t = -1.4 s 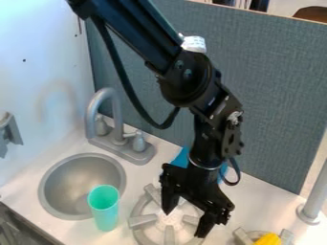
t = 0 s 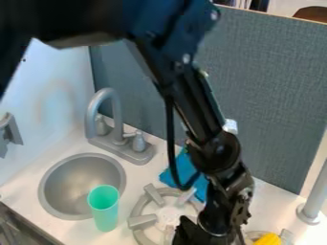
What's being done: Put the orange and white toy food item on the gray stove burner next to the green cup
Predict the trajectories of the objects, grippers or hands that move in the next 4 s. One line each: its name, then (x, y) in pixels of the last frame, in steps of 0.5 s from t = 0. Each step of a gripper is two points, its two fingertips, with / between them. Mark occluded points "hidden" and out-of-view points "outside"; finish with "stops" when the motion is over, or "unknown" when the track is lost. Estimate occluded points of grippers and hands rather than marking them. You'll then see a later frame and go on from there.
black robot gripper: outside outside (155, 203)/(175, 222) (154, 205)/(174, 222) (151, 209)/(173, 223) (151, 213)/(173, 224) (151, 205)/(184, 216) (115, 183)/(152, 196) (80, 165)/(114, 181)

